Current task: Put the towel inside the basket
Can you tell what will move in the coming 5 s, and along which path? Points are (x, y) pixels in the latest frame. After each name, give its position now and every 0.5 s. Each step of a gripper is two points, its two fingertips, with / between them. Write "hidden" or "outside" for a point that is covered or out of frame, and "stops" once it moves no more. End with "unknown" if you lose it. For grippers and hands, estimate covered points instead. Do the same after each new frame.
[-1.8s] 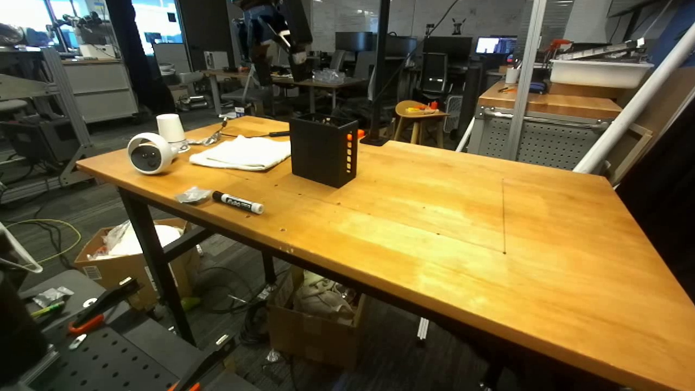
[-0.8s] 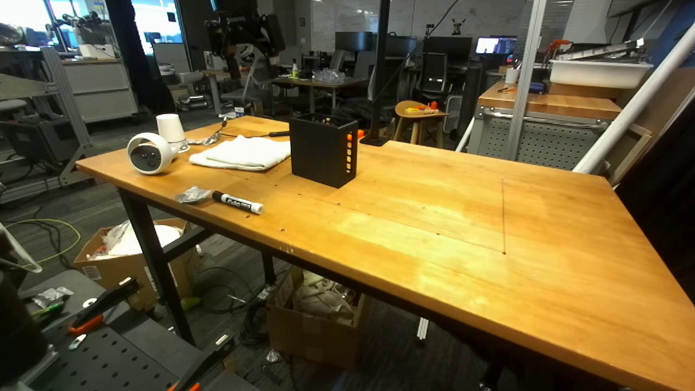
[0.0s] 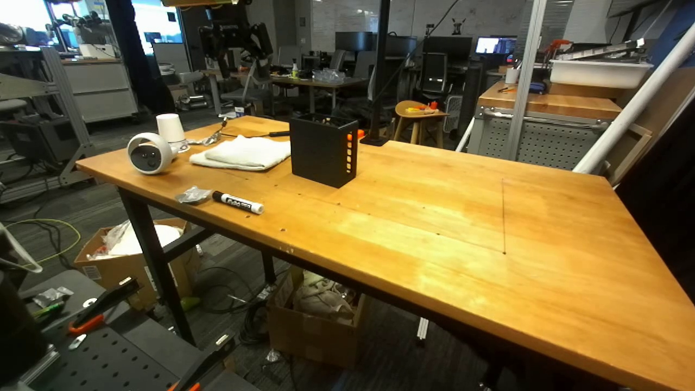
white towel: (244, 153) (244, 153) (245, 153) (247, 153) (256, 152) (272, 150) (285, 128) (294, 89) (324, 96) (330, 112) (325, 115)
gripper: (263, 77)/(229, 78) (254, 102)/(222, 102) (262, 137)/(231, 137) (270, 154)/(242, 155) (267, 153)/(257, 152) (282, 143)/(279, 143) (299, 120)/(296, 120) (309, 71)/(306, 71) (341, 79)/(338, 79) (348, 103)/(345, 103) (338, 106)/(335, 106)

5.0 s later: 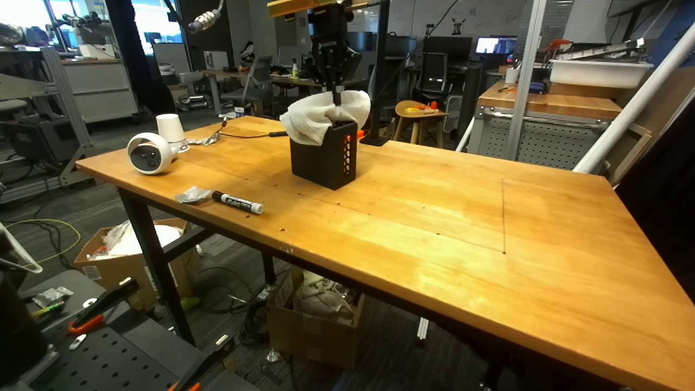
white towel: (325, 115) (323, 117) (323, 119) (321, 120) (314, 122) (308, 124) (311, 119) (318, 110) (327, 115) stops
black perforated basket: (324, 151) (324, 151) (324, 151) (322, 151) (316, 152) (310, 152) (313, 144) (320, 131) (329, 139) stops
gripper: (338, 106)/(335, 106) (336, 114)/(333, 114) (337, 124)/(333, 124) (334, 130)/(330, 129) (328, 134)/(325, 133) (315, 148)/(312, 147) (313, 151)/(310, 150) (334, 133)/(321, 129) (346, 116)/(318, 109) (348, 106)/(319, 100) (351, 75)/(321, 73)

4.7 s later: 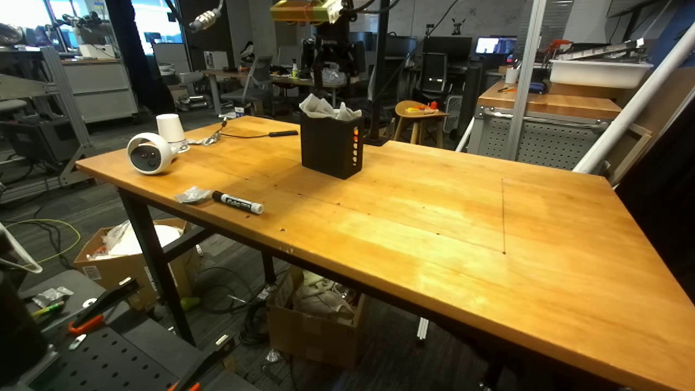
white towel: (329, 118) (329, 118) (329, 118) (329, 119) (330, 119) (330, 119) (331, 122) (334, 125) (333, 131) (331, 138) (334, 138)
gripper: (352, 95)/(322, 90) (344, 74)/(320, 72) (328, 84)/(322, 84) (315, 95)/(314, 95) (307, 110)/(307, 110) (311, 109)/(310, 109) (325, 111)/(324, 111) (330, 115)/(329, 115) (325, 131)/(325, 131) (322, 138)/(321, 138) (327, 135)/(326, 134)

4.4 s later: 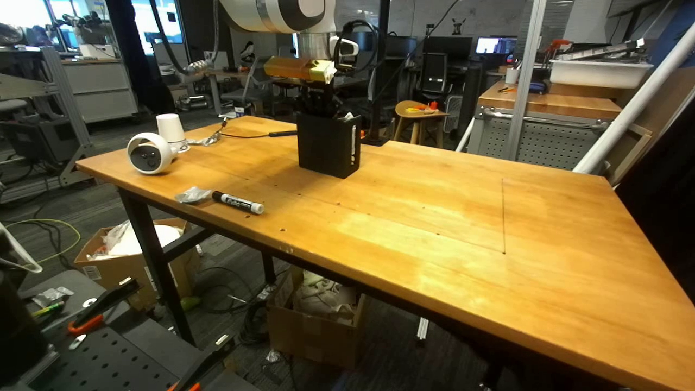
gripper: (321, 138)/(321, 138) (326, 136)/(325, 136) (338, 123)/(338, 123) (358, 111)/(357, 110) (359, 113)/(358, 113) (343, 93)/(342, 93) (341, 107)/(340, 107) (345, 120)/(343, 120) (349, 145)/(347, 145) (344, 151)/(343, 151) (353, 144)/(352, 144)

